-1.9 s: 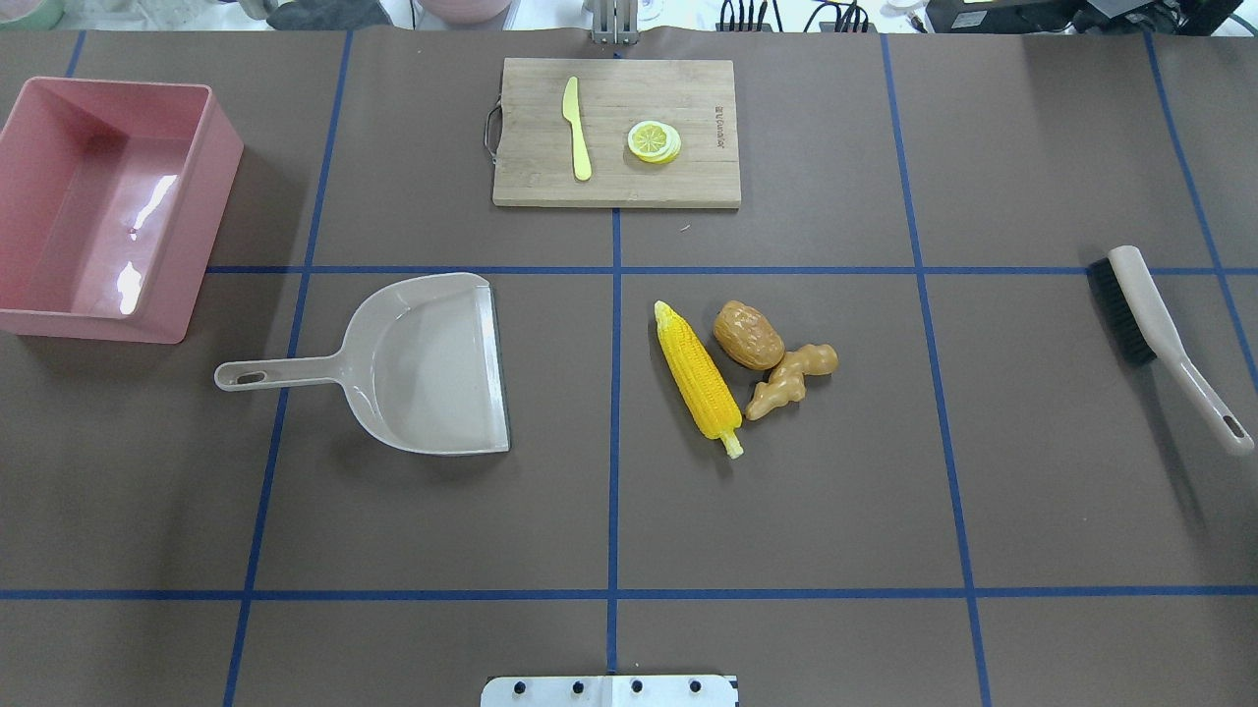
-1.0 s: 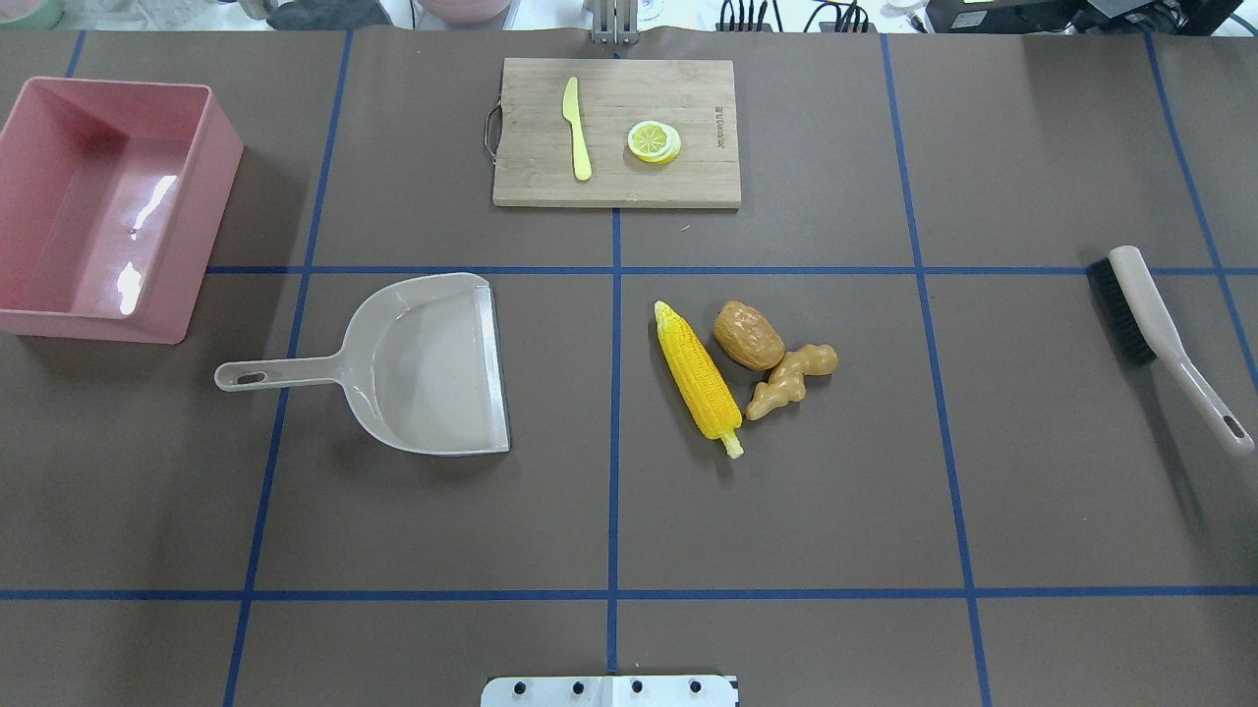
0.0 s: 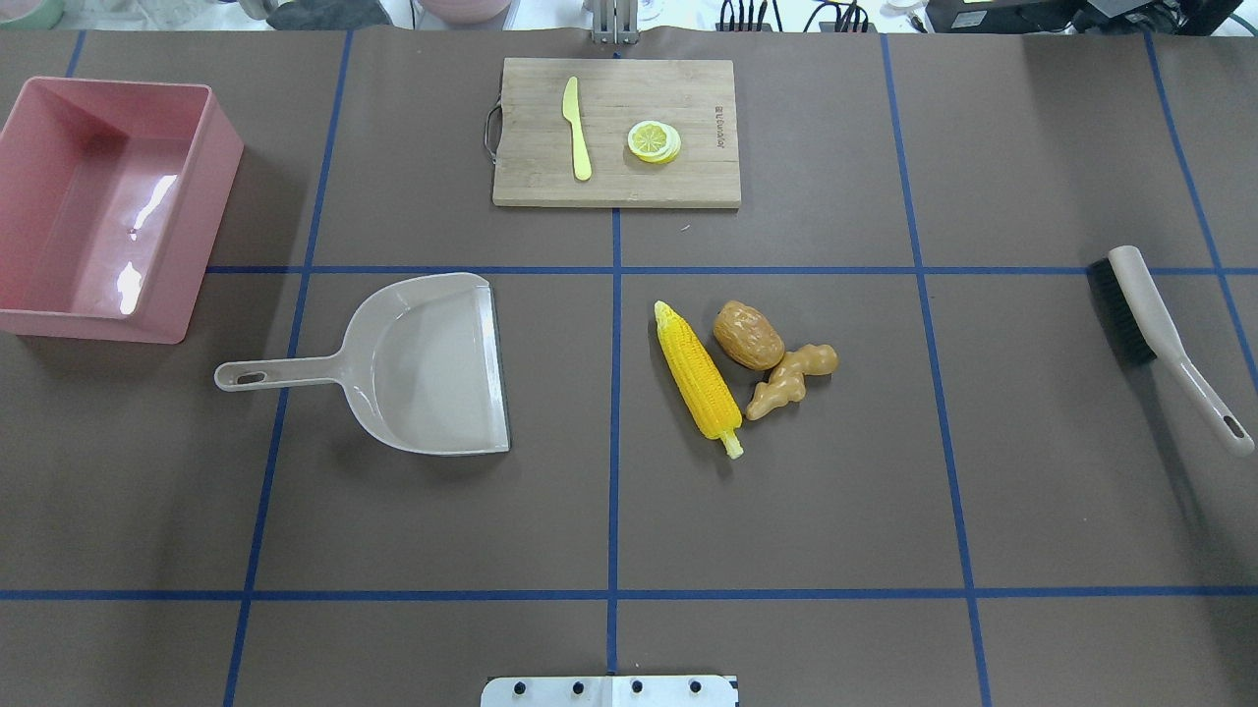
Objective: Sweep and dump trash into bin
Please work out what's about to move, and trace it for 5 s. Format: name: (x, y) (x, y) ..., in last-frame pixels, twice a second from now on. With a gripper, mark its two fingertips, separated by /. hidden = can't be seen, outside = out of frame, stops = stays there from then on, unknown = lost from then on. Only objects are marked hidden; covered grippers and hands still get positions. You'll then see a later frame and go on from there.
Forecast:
robot's left gripper: outside outside outside outside/(33, 157) (134, 173)/(165, 245) (234, 261)/(236, 338) (275, 298)/(270, 372) (284, 329)/(276, 402) (264, 345)/(262, 417) (260, 355)/(260, 425) (278, 359)/(278, 428)
robot's right gripper: outside outside (1238, 426)/outside (1202, 417)/outside (1192, 430)/outside (1187, 435)/outside (1169, 424)/(1216, 418) (1171, 424)/(1208, 419) (1173, 426)/(1212, 421) (1181, 429)/(1215, 425) (1186, 427)/(1208, 424)

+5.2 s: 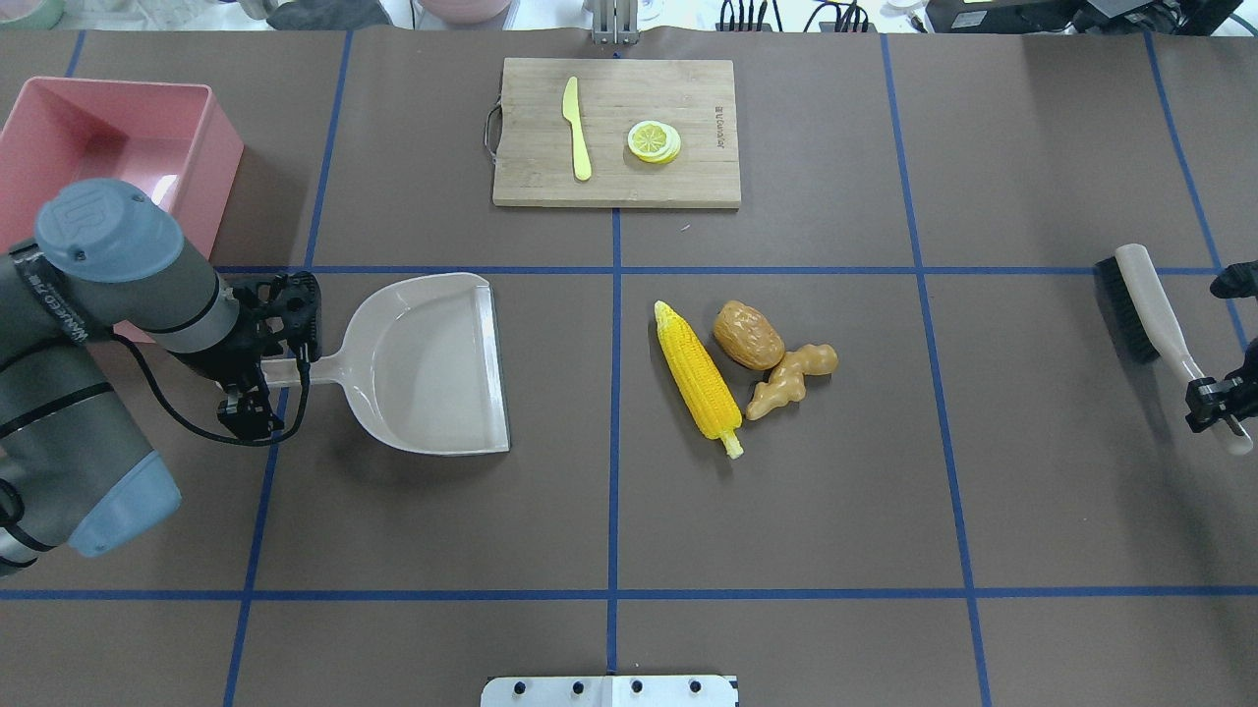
beige dustpan: (405, 365) (405, 365) (405, 365) (401, 359) (388, 350) (391, 328) (460, 329) (505, 352) (539, 360) (549, 360) (561, 372)
white brush with black bristles: (1164, 334) (1153, 306) (1143, 279) (1135, 265) (1131, 260) (1139, 256) (1147, 247) (1122, 258) (1095, 279) (1103, 304) (1088, 329)
robot's left gripper: (285, 357)/(285, 425) (298, 355)/(297, 421) (307, 374)/(307, 409) (306, 381)/(306, 403) (282, 371)/(282, 395) (280, 341)/(279, 365) (344, 336)/(344, 360) (409, 369)/(408, 392) (439, 369)/(438, 391) (448, 367)/(448, 389) (460, 382)/(461, 404)
robot's right gripper: (1182, 422)/(1204, 419) (1176, 394)/(1197, 391) (1166, 381)/(1187, 378) (1151, 364)/(1171, 361) (1153, 361)/(1172, 357) (1166, 355)/(1185, 351) (1170, 349)/(1189, 346) (1150, 342)/(1166, 337) (1140, 380)/(1150, 375) (1155, 421)/(1163, 418) (1112, 437)/(1122, 439)

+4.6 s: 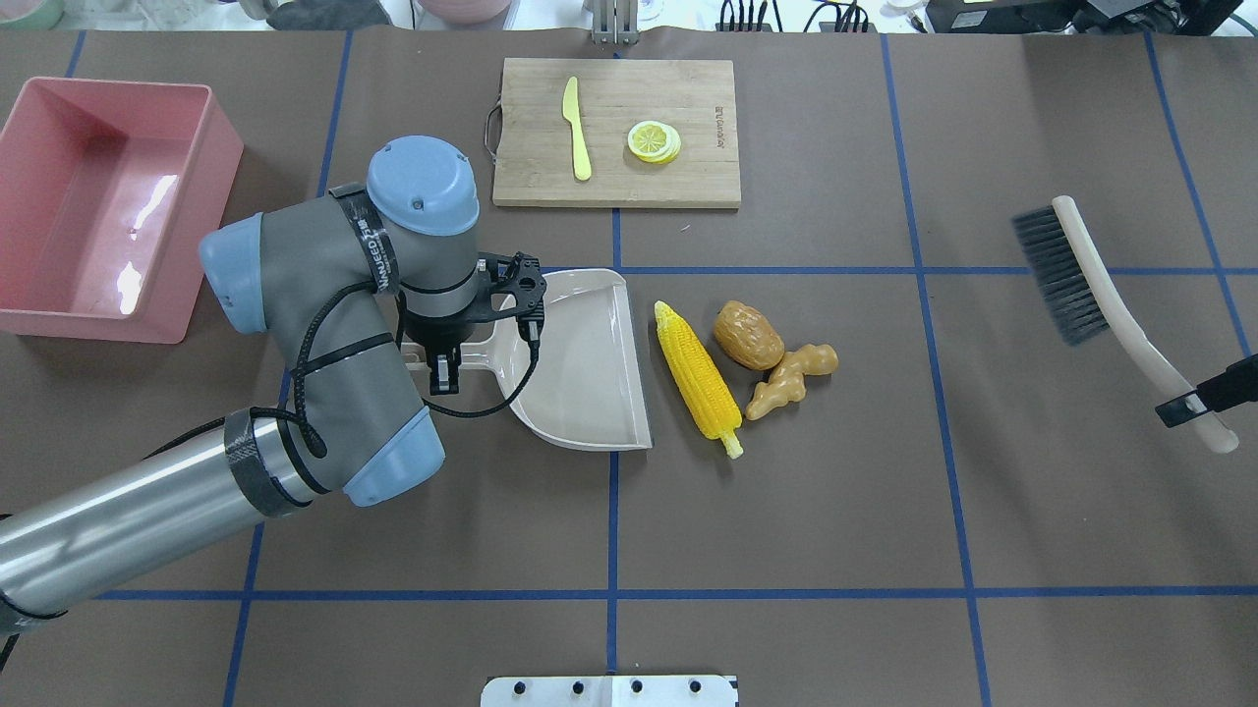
beige dustpan: (550, 359) (563, 375) (568, 383) (568, 383) (577, 376) (585, 380) stops
white brush with black bristles: (1107, 310) (1059, 337) (920, 372) (898, 385) (818, 367) (795, 375) (766, 371) (737, 367) (708, 365) (679, 362) (741, 344)
yellow corn cob: (698, 377) (698, 377) (698, 377) (698, 377) (696, 377) (691, 382) (682, 387) (668, 396) (651, 406) (635, 416) (631, 418)
brown potato: (747, 334) (747, 334) (747, 334) (747, 334) (732, 336) (723, 331) (702, 327) (675, 328) (646, 331) (618, 333) (611, 334)
ginger root: (790, 379) (790, 379) (790, 379) (790, 379) (779, 401) (762, 409) (745, 407) (732, 408) (719, 411) stops
robot's left gripper: (451, 368)/(451, 390) (462, 385)/(462, 407) (463, 389)/(463, 412) (466, 389)/(467, 411) (471, 388)/(473, 410) (478, 398)/(481, 420) stops
robot's right gripper: (1154, 427)/(1162, 425) (1081, 434)/(1093, 435) (949, 472)/(963, 471) (903, 471)/(917, 470) (837, 456)/(852, 456) (801, 471)/(816, 471) (783, 469)/(798, 469) (731, 463)/(747, 463) (680, 469)/(698, 469) (672, 458)/(691, 460) (732, 424)/(751, 427)

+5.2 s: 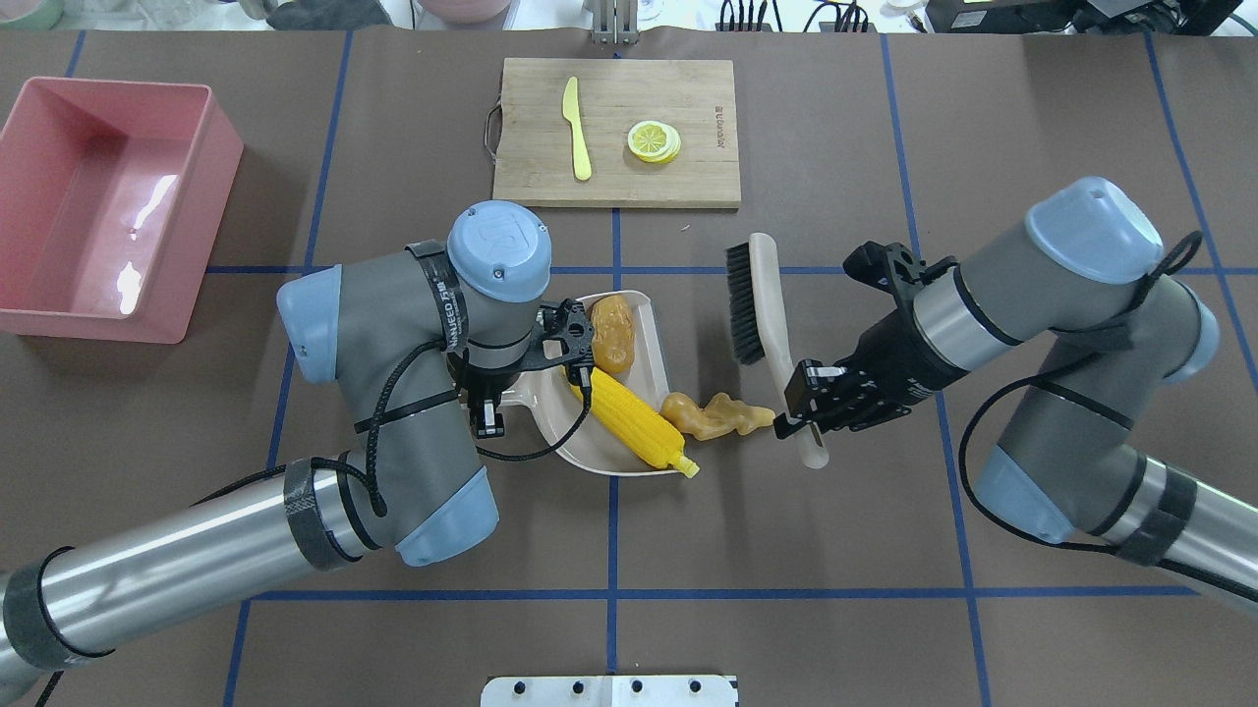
beige dustpan: (582, 385) (582, 385) (582, 385) (584, 386) (587, 388) (587, 388) (585, 387) (583, 387) (582, 385) (583, 382) (579, 358)
white brush with black bristles: (771, 336) (812, 378) (804, 453) (775, 499) (745, 501) (717, 490) (690, 482) (666, 471) (665, 448) (697, 407) (761, 346)
yellow corn cob: (631, 418) (631, 418) (632, 418) (635, 420) (636, 422) (630, 422) (616, 422) (604, 419) (600, 412) (607, 410) (604, 389)
brown potato: (611, 334) (611, 334) (612, 334) (615, 335) (617, 337) (614, 337) (604, 333) (598, 332) (598, 330) (602, 327) (592, 300)
ginger root: (717, 416) (717, 416) (717, 416) (712, 413) (696, 405) (670, 393) (645, 384) (624, 378) (621, 372) (629, 368) (629, 345)
robot's right gripper: (765, 431)/(784, 435) (811, 485)/(831, 493) (778, 547)/(798, 559) (744, 593)/(765, 606) (696, 585)/(717, 598) (663, 571)/(684, 584) (630, 561)/(652, 574) (606, 552)/(627, 565) (609, 533)/(631, 546) (635, 494)/(657, 509) (695, 428)/(717, 443)

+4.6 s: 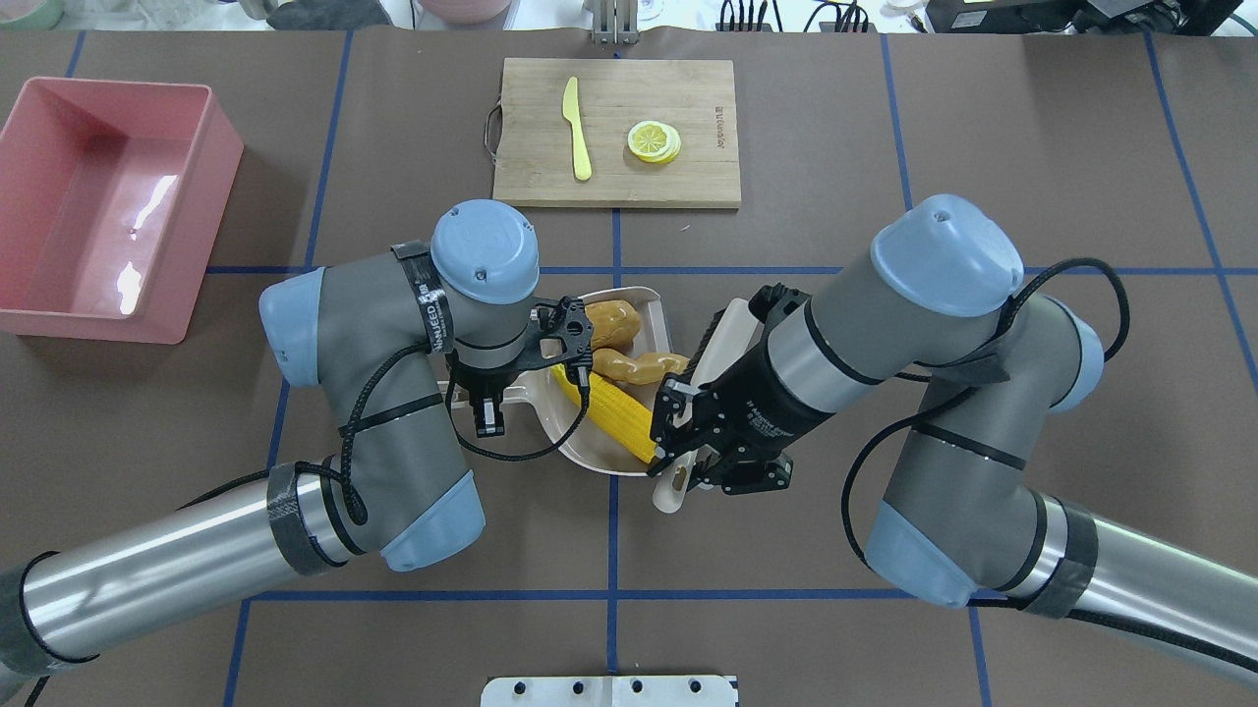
beige dustpan: (584, 381) (578, 350) (558, 311) (415, 195) (240, 106) (76, 78) (16, 94) hidden hidden (4, 187) (9, 187)
white brush with black bristles: (706, 397) (779, 330) (854, 267) (940, 244) (1018, 254) (1075, 288) (1118, 297) (1164, 300) (1178, 306) (1192, 313) (1188, 318)
yellow corn cob: (609, 410) (602, 383) (583, 346) (449, 228) (275, 125) (93, 75) (8, 81) hidden hidden (6, 208) (11, 226)
brown potato: (603, 326) (589, 292) (560, 251) (390, 150) (184, 68) (31, 29) hidden hidden hidden hidden hidden
ginger root: (631, 367) (629, 337) (613, 299) (468, 176) (284, 70) (93, 19) (2, 22) hidden hidden (4, 161) (18, 181)
robot's left gripper: (483, 398)/(485, 421) (488, 382)/(490, 406) (448, 335)/(450, 359) (325, 258)/(333, 281) (130, 185)/(146, 205) outside outside outside outside outside outside
robot's right gripper: (644, 481)/(666, 496) (719, 411)/(741, 425) (831, 358)/(851, 369) (937, 324)/(955, 330) (1032, 356)/(1049, 358) (1092, 388)/(1110, 388) (1155, 397)/(1175, 392) (1222, 400)/(1245, 395) (1238, 414)/outside (1224, 411)/(1249, 411) (1209, 411)/(1233, 411)

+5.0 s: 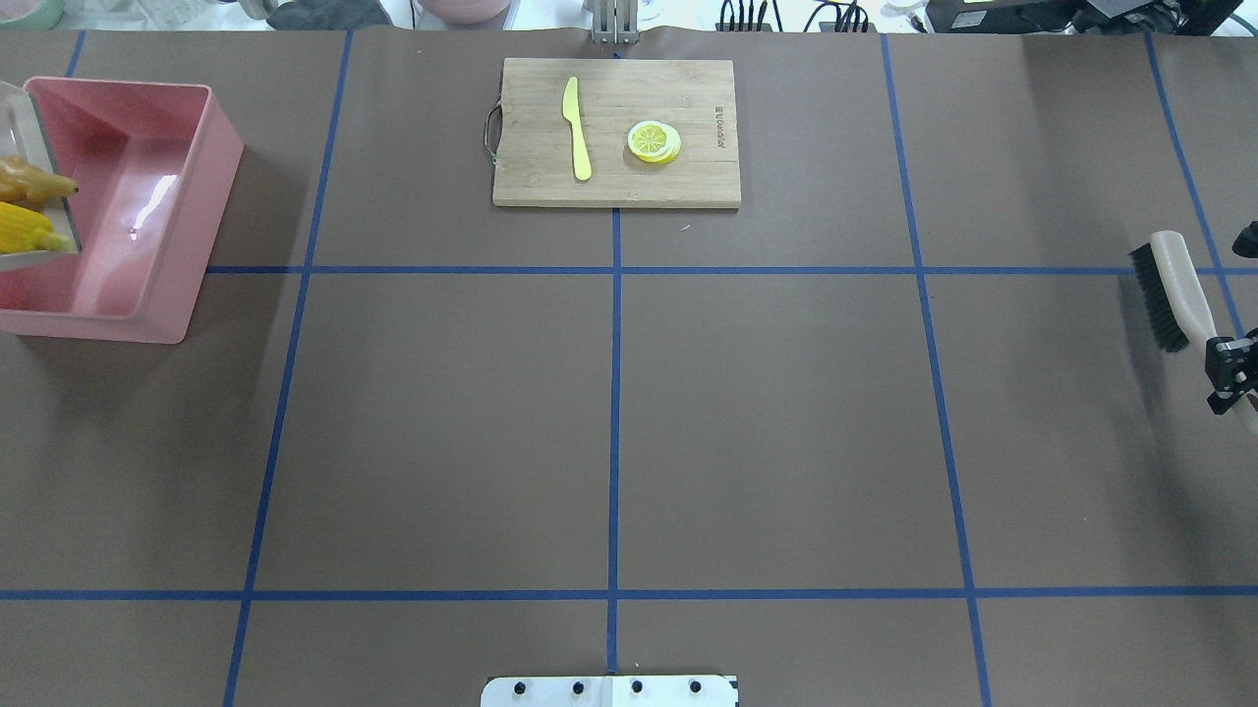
beige dustpan: (10, 187) (10, 214) (11, 229) (15, 241) (9, 241) (4, 240) hidden hidden hidden hidden hidden
white brush with black bristles: (1187, 318) (1173, 327) (1168, 330) (1162, 352) (1160, 362) stops
yellow corn cob: (12, 228) (12, 264) (17, 272) (43, 230) (88, 233) (119, 247) stops
brown potato: hidden hidden (0, 175) (16, 167) (12, 162) (9, 182) (23, 234) (40, 263) (55, 289) stops
ginger root: (20, 183) (27, 221) (36, 234) (134, 210) hidden hidden hidden hidden hidden hidden hidden
robot's right gripper: (1207, 411)/(1232, 412) (1190, 417)/(1215, 417) (1187, 420)/(1211, 420) (1169, 414)/(1232, 415) (1153, 398)/(1234, 398) (1161, 340)/(1242, 338) outside outside outside outside outside

